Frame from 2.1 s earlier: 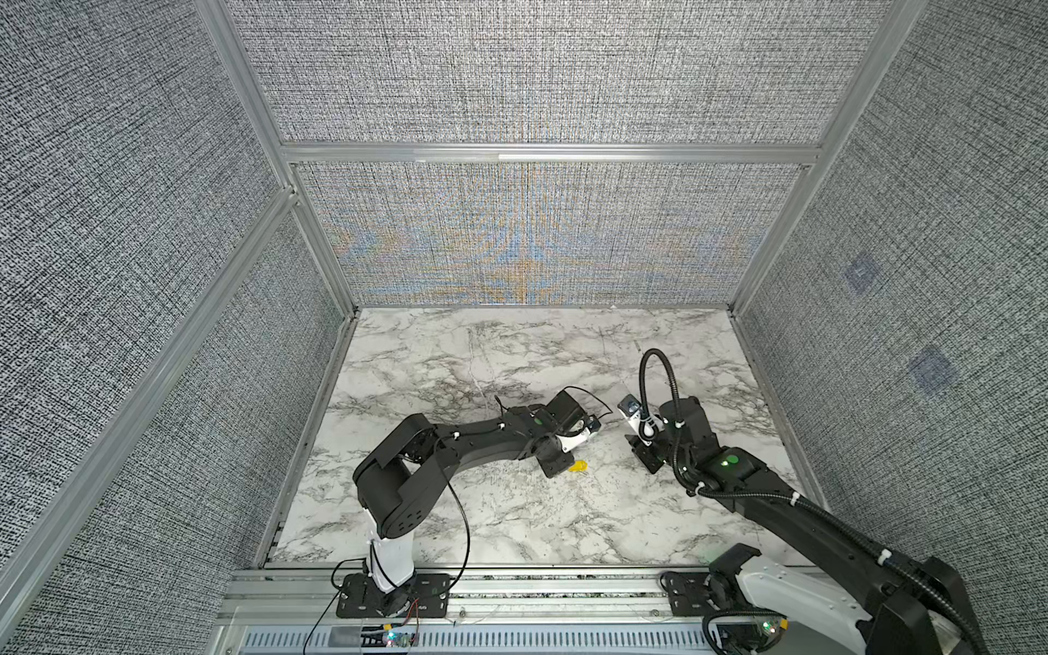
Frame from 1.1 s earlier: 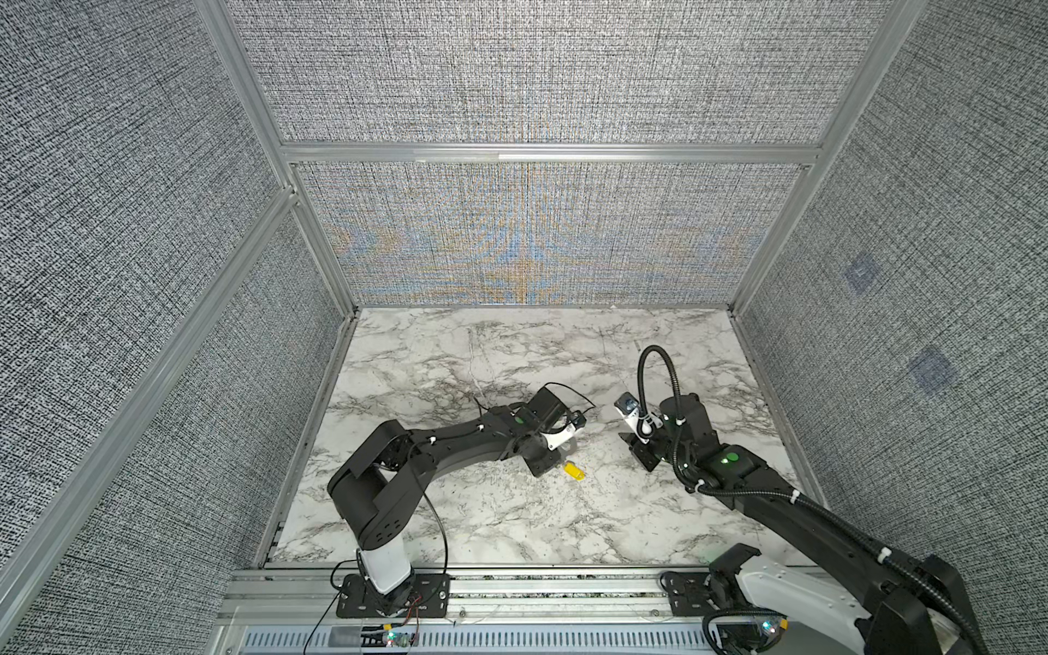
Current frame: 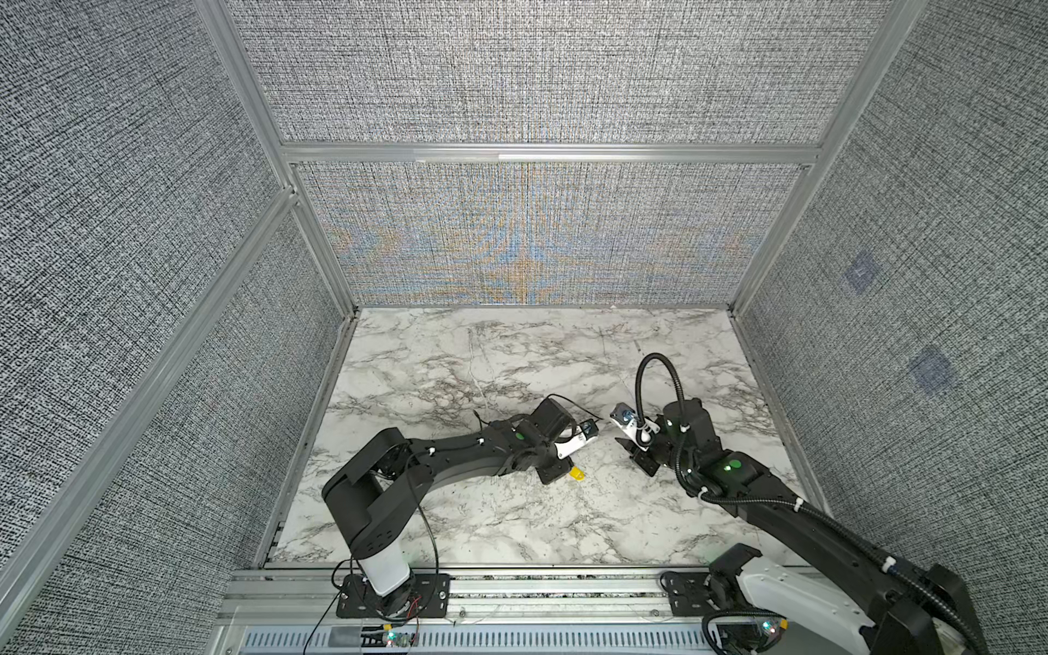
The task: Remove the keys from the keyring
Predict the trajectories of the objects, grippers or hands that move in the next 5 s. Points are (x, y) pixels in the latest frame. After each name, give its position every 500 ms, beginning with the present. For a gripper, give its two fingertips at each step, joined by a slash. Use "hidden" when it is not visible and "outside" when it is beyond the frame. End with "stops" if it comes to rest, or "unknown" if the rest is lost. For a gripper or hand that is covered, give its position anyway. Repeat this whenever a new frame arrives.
grey metal keyring plate: (557, 437) (557, 437) (555, 436) (554, 438) (555, 439) (553, 439) (548, 441) (540, 454) stops
key with yellow tag: (575, 472) (573, 470) hidden (578, 475) (577, 476) (570, 472) (552, 459) stops
left gripper: (570, 467)/(575, 462) (562, 458)/(567, 452) (525, 438)/(529, 429) (512, 435)/(515, 426) (509, 436)/(513, 428) (511, 438)/(514, 430) (516, 438)/(516, 432) (521, 443)/(520, 437) (528, 449)/(525, 441) (536, 452)/(534, 444) (541, 449)/(539, 444)
right gripper: (616, 440)/(622, 434) (608, 452)/(616, 442) (579, 472)/(581, 457) (566, 473)/(567, 461) (565, 469)/(565, 463) (562, 463)/(562, 458) (552, 447)/(552, 442) (543, 439)/(543, 435) stops

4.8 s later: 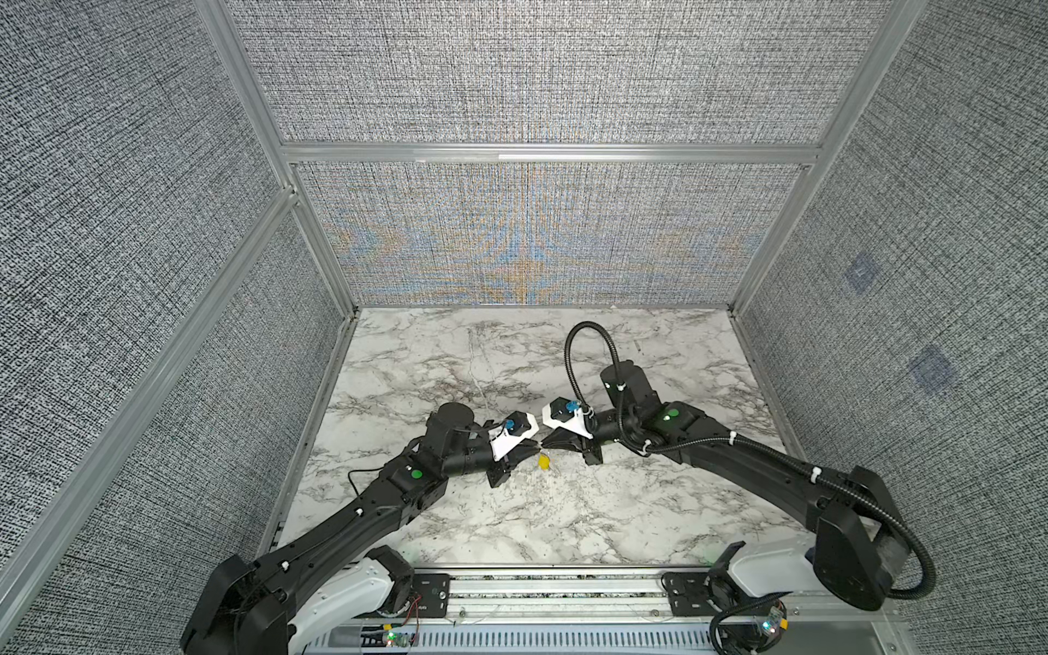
grey metal keyring plate: (540, 460) (542, 463) (543, 444) (544, 438) (544, 439) (544, 436) (542, 437) (542, 437) (540, 439) stops
key with yellow tag: (544, 462) (549, 460) (545, 450) (544, 440) (545, 435) stops
left gripper: (540, 450)/(539, 444) (542, 447)/(540, 444) (539, 438)/(537, 434) (537, 429)/(535, 426) stops

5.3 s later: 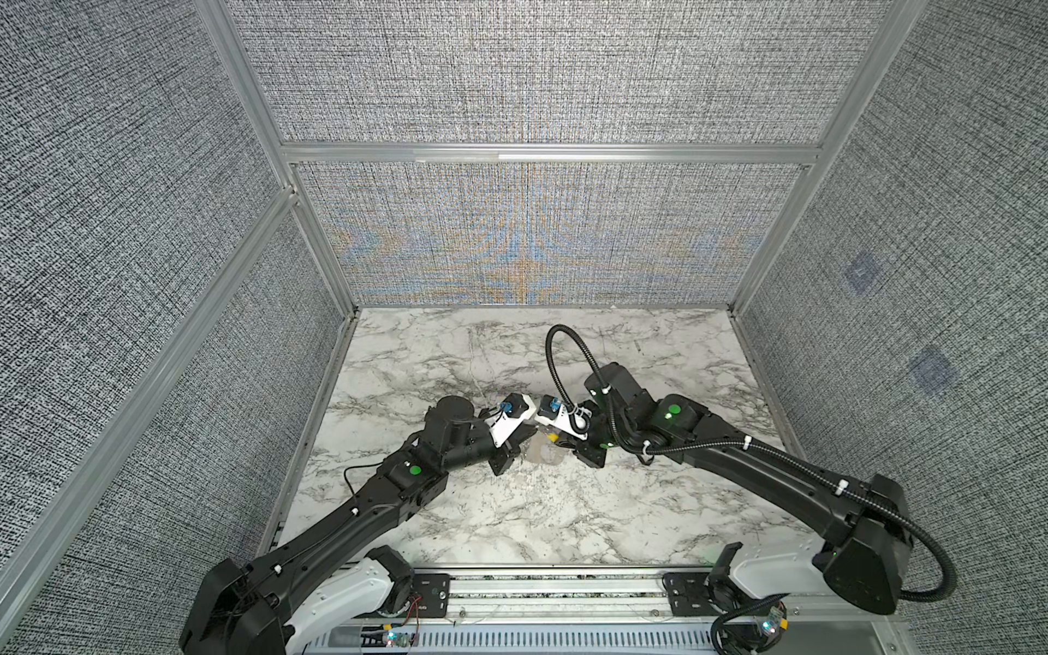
key with yellow tag: (553, 437) (555, 433) (554, 438) (552, 444) (554, 440) (555, 434) (555, 433) (555, 433) (555, 433) (561, 427) (567, 418)
right gripper: (550, 440)/(552, 436) (552, 435)/(553, 430) (551, 441)/(553, 436) (550, 449)/(552, 444) (552, 443)/(553, 438) (552, 436)/(553, 431) (552, 435)/(554, 430) (553, 436)/(555, 431) (554, 437)/(555, 432) (559, 428)/(561, 424) (563, 421)/(565, 416)

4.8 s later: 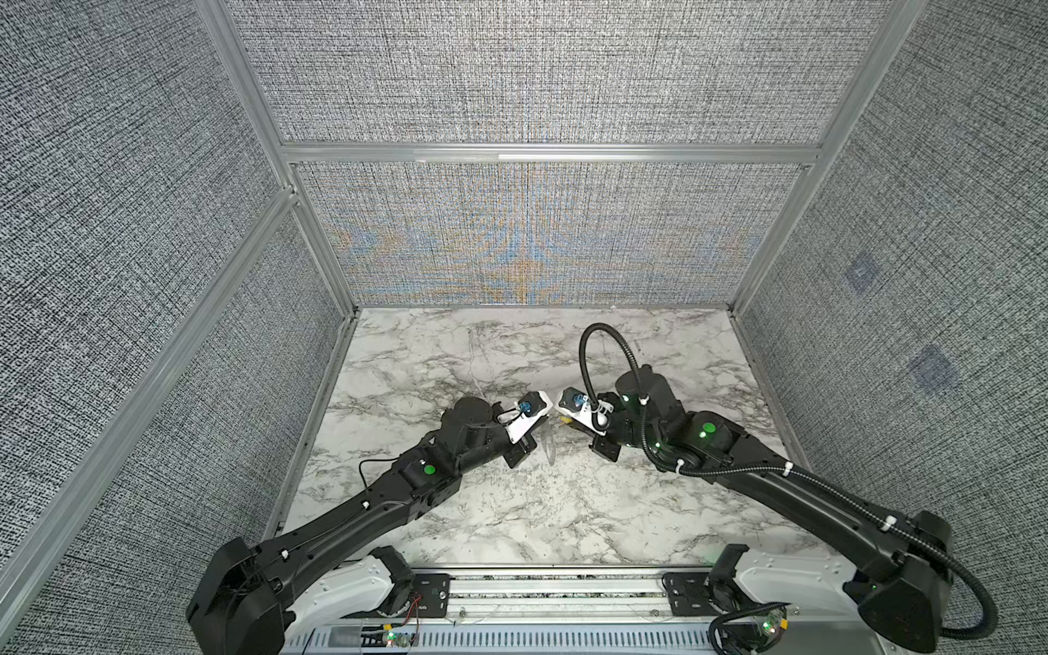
left gripper: (550, 418)/(549, 414) (552, 414)/(550, 411) (552, 416)/(550, 413) (550, 421)/(549, 418) (550, 424)/(549, 421) (549, 426)/(545, 421) (527, 419)/(522, 416) (532, 409)/(524, 404) (544, 436)/(537, 418) (549, 436)/(542, 421) (549, 437)/(545, 426)

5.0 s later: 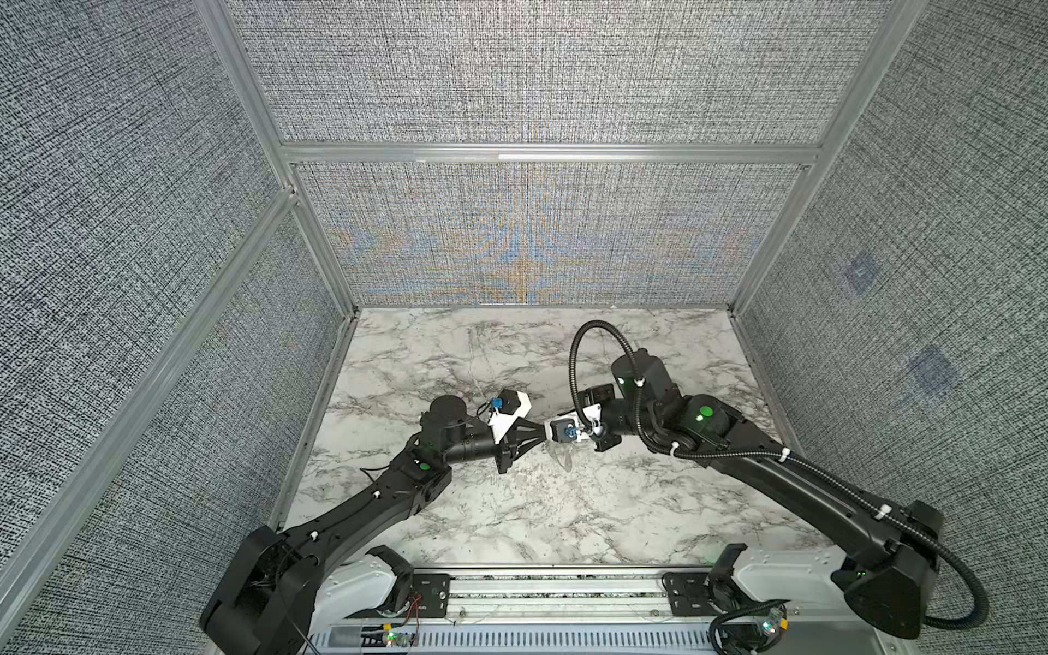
left gripper: (549, 437)/(545, 426) (547, 434)/(545, 429) (545, 425)/(544, 422) (544, 425)/(542, 418) (534, 427)/(525, 413) (535, 425)/(526, 410) (538, 424)/(529, 408) (543, 431)/(536, 413) (544, 432)/(539, 416) stops

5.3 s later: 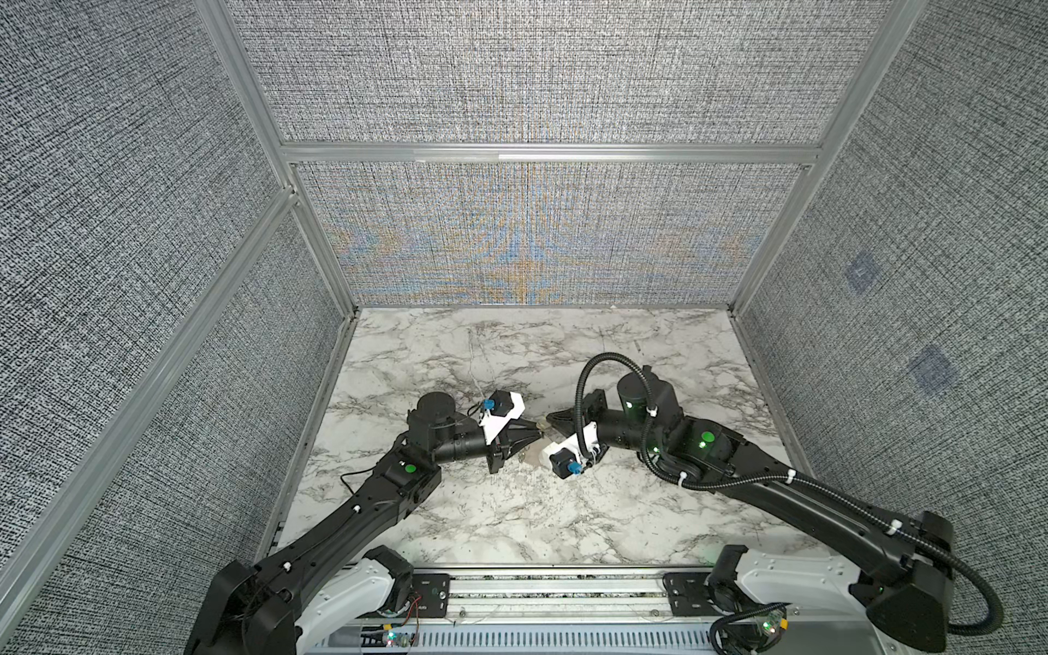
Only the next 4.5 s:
left gripper: (544, 434)/(539, 426) (544, 432)/(541, 427) (542, 428)/(540, 424) (538, 423)/(536, 420) (536, 421)/(533, 414) (534, 413)/(527, 400) (541, 405)/(533, 392) (545, 418)/(540, 406) (542, 431)/(542, 420) (542, 435)/(541, 423)

